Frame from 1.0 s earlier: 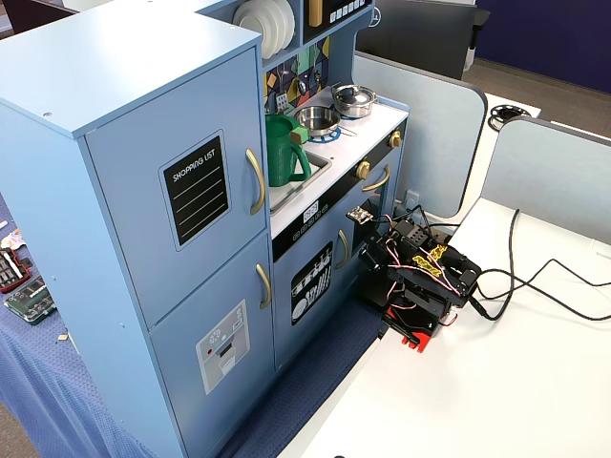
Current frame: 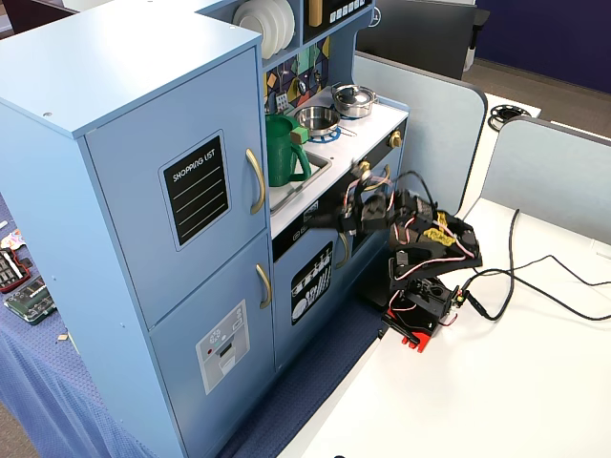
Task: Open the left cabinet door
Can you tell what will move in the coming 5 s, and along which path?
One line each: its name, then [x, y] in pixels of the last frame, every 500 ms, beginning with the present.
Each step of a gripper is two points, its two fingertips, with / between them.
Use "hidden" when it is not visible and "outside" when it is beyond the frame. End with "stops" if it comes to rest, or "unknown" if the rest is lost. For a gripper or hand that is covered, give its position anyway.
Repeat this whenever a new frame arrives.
blue cabinet door with shopping list: [188, 180] [188, 180] [188, 180] [193, 184] [206, 194] [208, 195] [208, 195] [221, 211] [223, 219] stops
gripper: [303, 218]/[303, 218] [284, 189]/[283, 198] [264, 182]/[261, 198] [255, 190]/[256, 208] [284, 213]/[291, 230] [316, 193]/[319, 205] [296, 193]/[296, 193] [291, 234]/[291, 235] [298, 236]/[298, 236] [342, 247]/[342, 247] [362, 268]/[362, 269]

